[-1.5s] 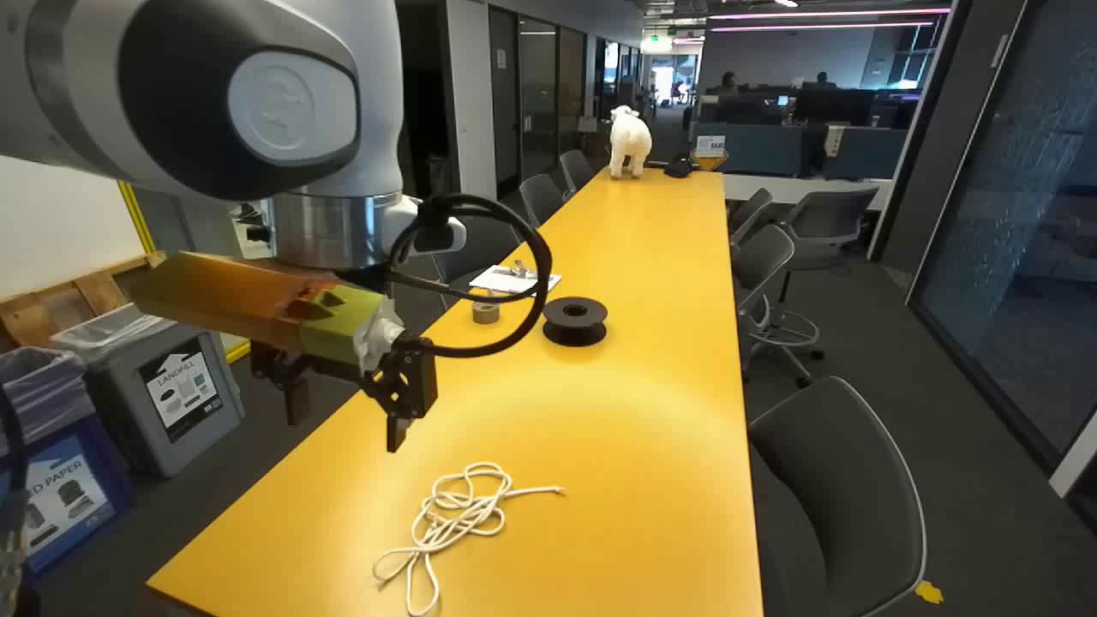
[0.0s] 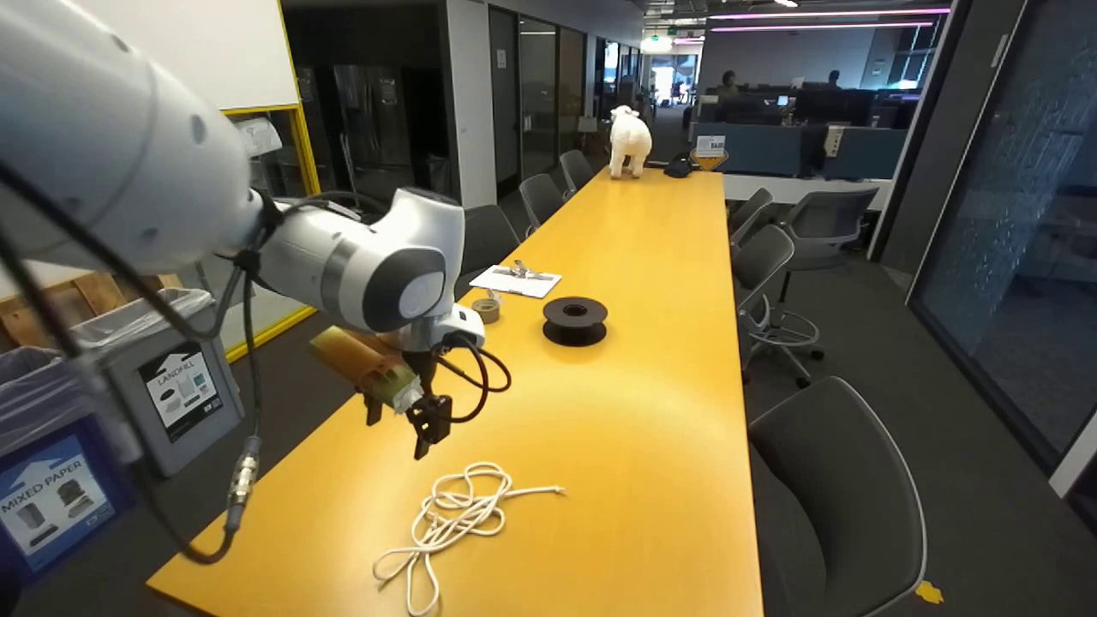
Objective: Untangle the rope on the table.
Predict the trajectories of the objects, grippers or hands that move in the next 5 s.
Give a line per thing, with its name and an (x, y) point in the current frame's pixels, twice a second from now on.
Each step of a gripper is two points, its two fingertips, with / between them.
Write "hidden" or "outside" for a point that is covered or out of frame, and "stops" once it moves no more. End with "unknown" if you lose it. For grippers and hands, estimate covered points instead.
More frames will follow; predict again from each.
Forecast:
white rope: (470, 506) (470, 506) (470, 506) (470, 506) (470, 506) (470, 506) (470, 506) (471, 506) (479, 495) (499, 459) (507, 409)
white rope: (437, 545) (437, 545) (437, 545) (437, 545) (437, 545) (437, 545) (437, 545) (437, 545) (437, 545) (437, 545) (464, 515)
gripper: (422, 454)/(377, 424) (421, 482)/(387, 451) (443, 496)/(416, 461) (460, 513)/(437, 476) (474, 513)/(455, 475) (476, 519)/(455, 483) (470, 521)/(454, 492) (464, 512)/(460, 505) (500, 476)/(499, 474) (527, 388)/(526, 387) (523, 315)/(523, 314)

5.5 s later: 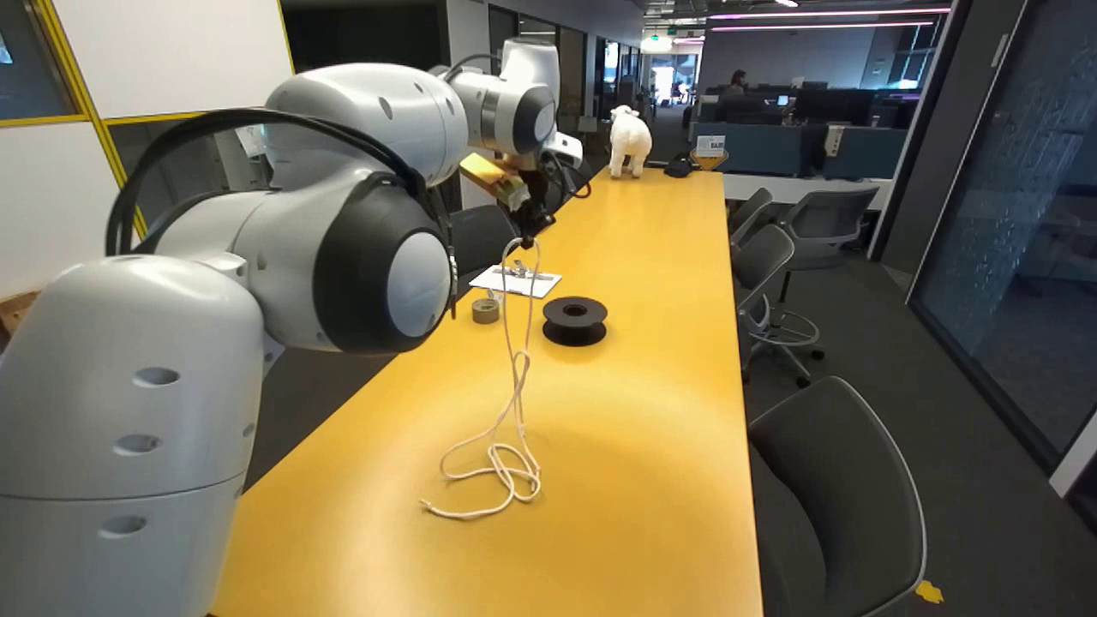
white rope: (516, 360) (525, 281) (540, 274) (544, 293) (550, 343) (581, 410) (586, 460) (586, 504) (588, 537) (598, 557) (598, 571)
white rope: (492, 476) (513, 445) (524, 435) stops
gripper: (530, 247)/(529, 246) (532, 173)/(532, 173) (545, 167)/(544, 166) (548, 183)/(547, 183) (557, 249)/(556, 249) (605, 332)/(604, 332) (640, 431)/(638, 430) (634, 533)/(631, 532) outside outside outside

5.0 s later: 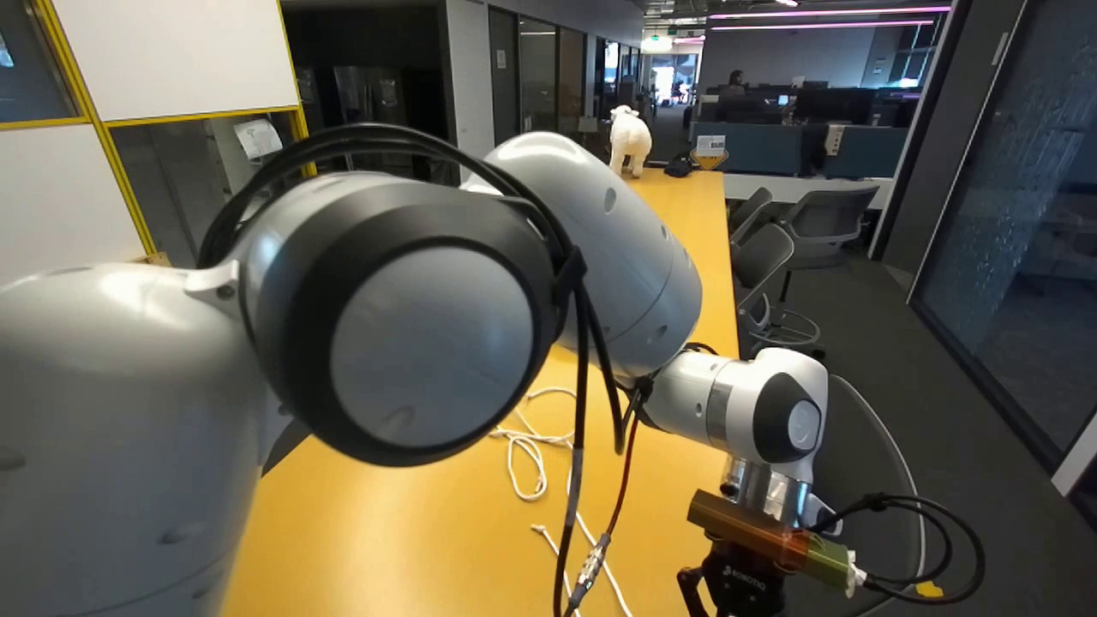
gripper: outside outside outside (686, 513)/(624, 503) (650, 450)/(599, 452) (611, 430)/(566, 428) (595, 442)/(552, 440) (593, 453)/(550, 450) (593, 458)/(551, 455) (595, 459)/(553, 456) (589, 459)/(562, 457)

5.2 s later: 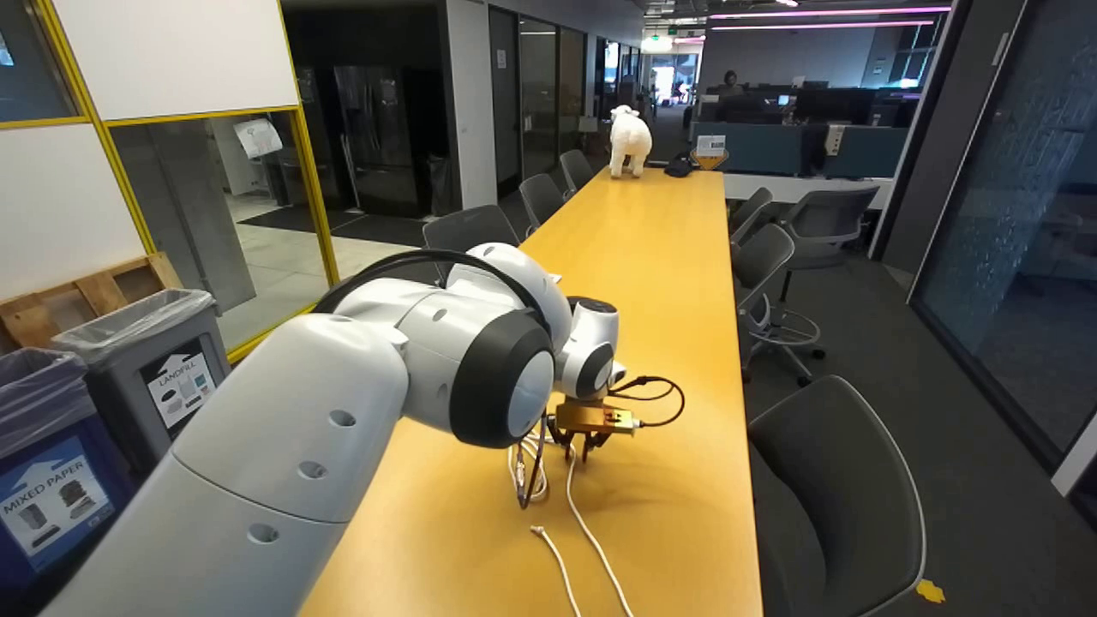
white rope: (593, 571) (593, 571) (597, 566) (601, 561) (604, 558) (607, 555) stops
gripper: (585, 458)/(567, 457) (576, 459)/(575, 459) (597, 450)/(596, 450) (637, 447)/(635, 447) (655, 470)/(653, 470) (669, 489)/(667, 488) (683, 495)/(679, 493) (676, 485)/(648, 471) (618, 458)/(579, 445) (575, 447)/(533, 441) (549, 445)/(507, 441)

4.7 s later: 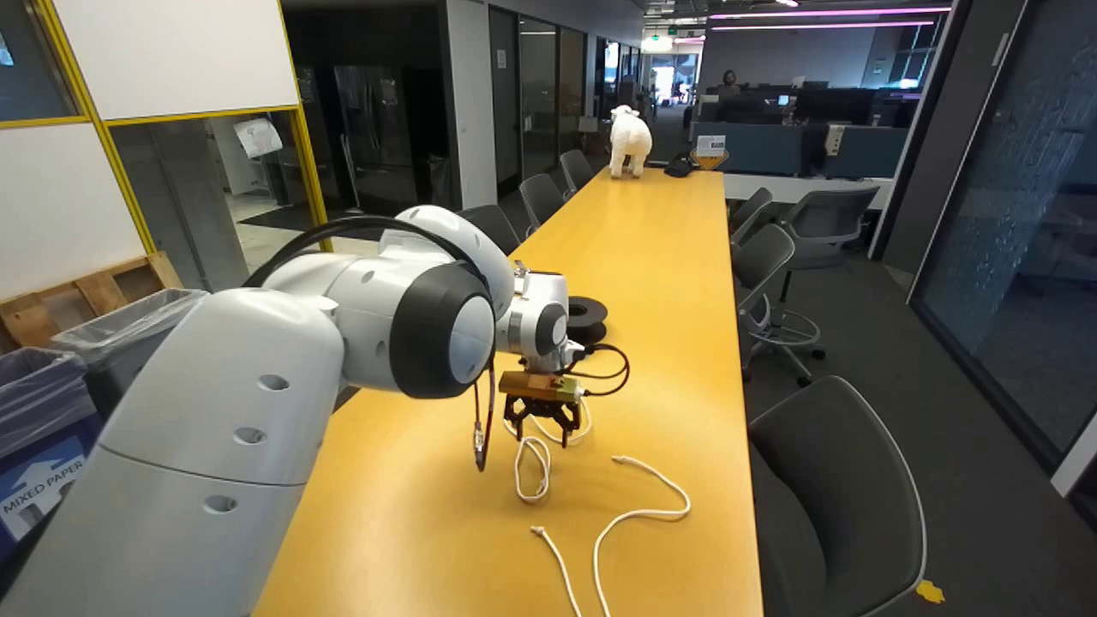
white rope: (538, 439) (538, 439) (538, 439) (538, 439) (538, 439) (538, 439) (538, 439) (538, 439) (535, 437) (528, 427) (525, 418)
gripper: (565, 445)/(523, 440) (543, 446)/(501, 443) (530, 459)/(487, 456) (534, 460)/(492, 456) (533, 464)/(491, 458) (533, 467)/(492, 461) (527, 468)/(501, 465) (517, 466)/(513, 465) (509, 461)/(504, 461) (489, 423)/(484, 424) (482, 382)/(477, 383)

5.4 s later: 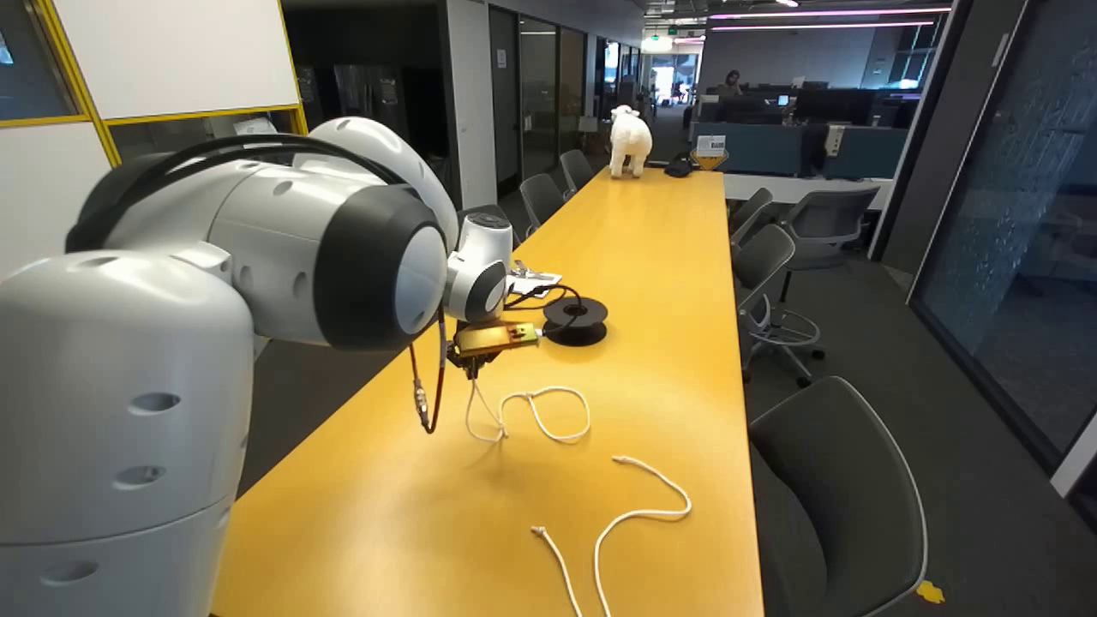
white rope: (523, 410) (520, 406) (513, 409) (504, 425) (501, 438) (500, 444) stops
gripper: (474, 376)/(470, 377) (464, 365)/(460, 367) (452, 366)/(449, 368) (445, 424)/(441, 426) (441, 468)/(438, 471) (444, 484)/(442, 487) (453, 479)/(444, 494) (495, 462)/(468, 489) (513, 450)/(468, 470) (490, 441)/(426, 450) (466, 418)/(394, 413)

